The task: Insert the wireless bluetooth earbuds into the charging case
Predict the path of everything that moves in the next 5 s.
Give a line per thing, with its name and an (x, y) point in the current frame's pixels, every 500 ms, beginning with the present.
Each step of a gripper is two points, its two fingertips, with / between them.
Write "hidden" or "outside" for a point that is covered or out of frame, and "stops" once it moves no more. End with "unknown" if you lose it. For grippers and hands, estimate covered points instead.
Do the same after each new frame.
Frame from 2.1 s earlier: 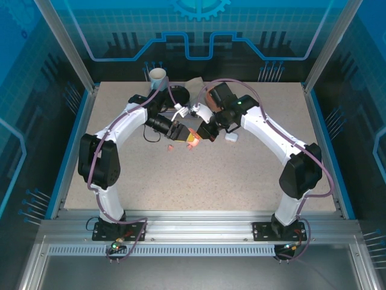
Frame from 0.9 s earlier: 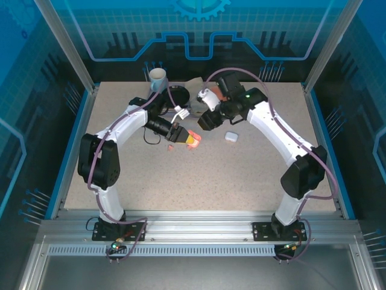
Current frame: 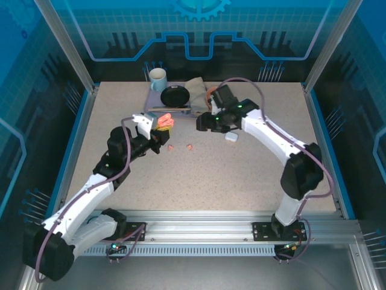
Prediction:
pink charging case: (165, 122) (149, 121) (145, 121) stops
robot's left gripper: (166, 124)/(170, 126) (151, 123)/(155, 125) (146, 123)/(151, 125) stops
robot's right gripper: (200, 127)/(212, 128) (173, 132)/(185, 134) (169, 137)/(180, 140) (170, 140)/(180, 143) (169, 145)/(178, 148) (167, 146)/(175, 149) (168, 147)/(174, 149) (169, 148)/(174, 149) (173, 149)/(177, 150) (180, 151)/(184, 152) (196, 163)/(200, 163)

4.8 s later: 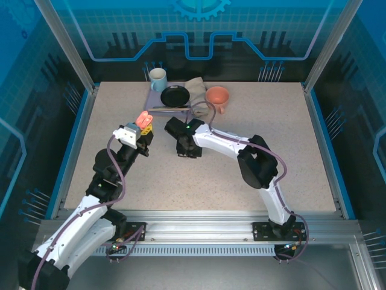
pink charging case: (144, 120) (145, 120) (147, 120) (150, 120) (157, 125) (171, 129) (184, 122) (186, 114) stops
robot's left gripper: (145, 122)/(150, 124) (147, 121)/(151, 123) (147, 120)/(152, 122) (151, 122)/(155, 124) (157, 126)/(161, 129) (172, 134)/(175, 137) (186, 124)/(189, 127) (189, 117)/(193, 120) stops
robot's right gripper: (187, 155)/(191, 155) (201, 167)/(206, 167) (201, 167)/(206, 167) (203, 166)/(207, 166) (205, 139)/(210, 139) (203, 113)/(208, 113) (189, 109)/(193, 108) (187, 108)/(190, 107) (186, 110)/(189, 109) (186, 111)/(189, 111) (187, 113)/(190, 112)

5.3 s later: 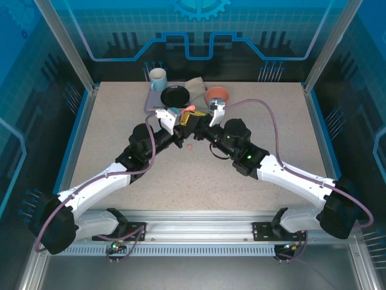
pink charging case: (189, 114) (189, 115) (190, 116) (190, 118) (191, 120) (187, 126) (180, 131) (165, 129) (158, 129) stops
pink earbud: hidden hidden hidden hidden hidden hidden (177, 135) (163, 132) (157, 133) stops
robot's left gripper: (190, 116)/(193, 119) (190, 118)/(193, 121) (191, 119)/(194, 123) (191, 120)/(194, 124) (190, 124)/(194, 127) (190, 127)/(193, 130) (181, 133)/(184, 136) (164, 130)/(168, 133) (159, 131)/(164, 134) stops
robot's right gripper: (187, 114)/(190, 114) (186, 116)/(188, 116) (186, 119)/(190, 118) (185, 120)/(191, 118) (184, 121)/(192, 120) (185, 119)/(195, 119) (204, 121)/(216, 122) (200, 137)/(215, 139) (186, 147)/(199, 145) (185, 148)/(196, 146) (186, 148)/(195, 146)

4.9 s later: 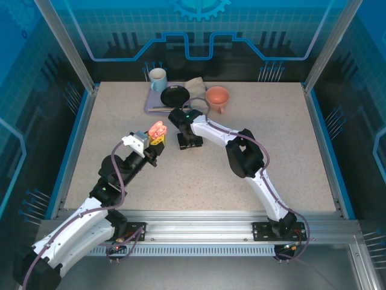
pink charging case: (157, 130) (157, 130) (158, 131) (161, 133) (171, 133) (183, 125) (186, 120) stops
pink earbud: (156, 134) (156, 134) (157, 135) (160, 137) (169, 136) (180, 128) (183, 123) stops
pink earbud: (189, 147) (190, 148) (191, 148) hidden hidden hidden (192, 114) (191, 116) (190, 118) stops
robot's left gripper: (159, 132)/(163, 135) (159, 132)/(163, 135) (159, 132)/(163, 135) (160, 133)/(164, 136) (172, 139)/(175, 142) (185, 127)/(188, 130) (188, 123)/(191, 126) stops
robot's right gripper: (186, 148)/(195, 146) (187, 147)/(193, 146) (188, 147)/(193, 146) (199, 142)/(204, 142) (207, 114)/(212, 114) (197, 110)/(202, 108) (194, 112)/(198, 110) (192, 113)/(196, 111) (192, 114)/(195, 112) (191, 115)/(195, 114) (189, 118)/(193, 116)

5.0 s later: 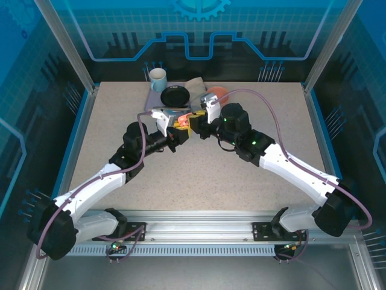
pink charging case: (186, 120) (186, 120) (187, 118) (186, 118) (191, 125) (194, 133) (198, 141) (200, 138) (207, 146) (209, 151) (209, 151)
pink earbud: (189, 120) hidden hidden (190, 119) (195, 126) hidden hidden hidden hidden hidden hidden
robot's left gripper: (188, 124)/(191, 127) (189, 124)/(191, 127) (189, 122)/(192, 125) (189, 122)/(192, 125) (192, 128)/(194, 131) (196, 139)/(198, 142) (198, 140)/(200, 143) (198, 136)/(200, 139) (207, 148)/(210, 148) (208, 153)/(211, 152) (203, 152)/(217, 150)
robot's right gripper: (190, 118)/(193, 116) (188, 118)/(195, 114) (189, 118)/(199, 113) (193, 113)/(206, 109) (201, 100)/(214, 99) (193, 119)/(206, 119) (203, 134)/(215, 132) (218, 137)/(231, 138) (225, 144)/(238, 148) stops

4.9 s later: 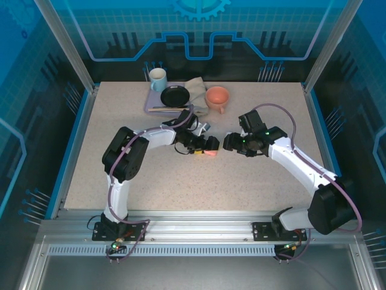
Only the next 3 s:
robot's left gripper: (204, 152)/(218, 150) (179, 141)/(196, 138) (149, 123)/(170, 126) (125, 137)/(147, 138) (127, 139)/(147, 140) stops
robot's right gripper: (227, 145)/(240, 149) (232, 141)/(249, 146) (259, 129)/(280, 139) (267, 138)/(289, 143) (257, 138)/(278, 139) (253, 137)/(273, 135) (251, 136)/(272, 134)

